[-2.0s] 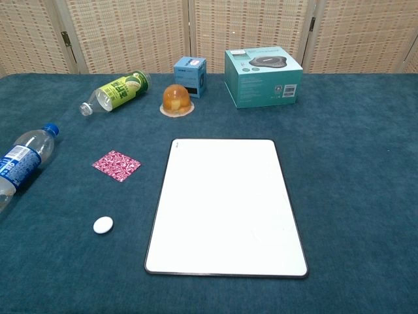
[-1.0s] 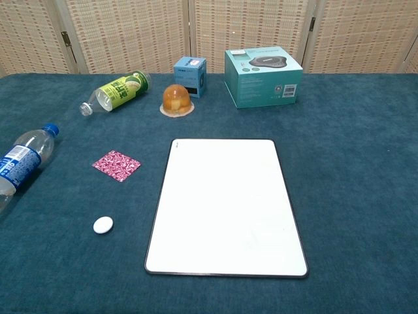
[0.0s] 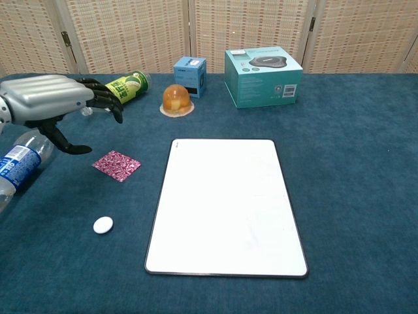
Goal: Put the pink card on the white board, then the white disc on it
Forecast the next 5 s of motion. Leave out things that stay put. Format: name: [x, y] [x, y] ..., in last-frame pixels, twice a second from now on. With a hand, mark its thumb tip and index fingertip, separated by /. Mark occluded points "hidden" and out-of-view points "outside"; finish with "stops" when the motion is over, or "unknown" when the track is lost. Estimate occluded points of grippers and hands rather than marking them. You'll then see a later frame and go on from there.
pink patterned card: [116, 166] [116, 166] [116, 166] [116, 166] [117, 166] [121, 166] [141, 166] [185, 179] [199, 191] stops
silver and black robot hand: [89, 150]/[120, 122] [98, 166]/[127, 142] [96, 173]/[125, 148] [98, 175]/[127, 151] [104, 174]/[130, 155] [109, 175]/[134, 155] [129, 175]/[153, 154] [171, 187]/[199, 166] [184, 192]/[225, 160] [140, 194]/[176, 167] [99, 213]/[131, 189]

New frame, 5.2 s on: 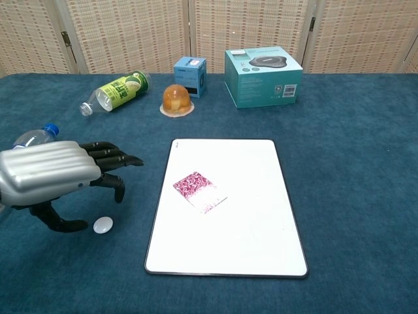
white disc: [103, 225] [103, 225] [103, 225] [104, 225] [122, 206] [157, 181] [208, 179] [202, 184] [195, 189] stops
silver and black robot hand: [86, 225]/[118, 201] [92, 233]/[118, 213] [95, 234]/[116, 216] [96, 234]/[114, 217] [114, 215]/[131, 199] [150, 189]/[166, 175] [202, 187]/[216, 173] [197, 191]/[215, 172] [180, 181]/[217, 136] [91, 122]/[110, 73] [0, 92]/[5, 44]

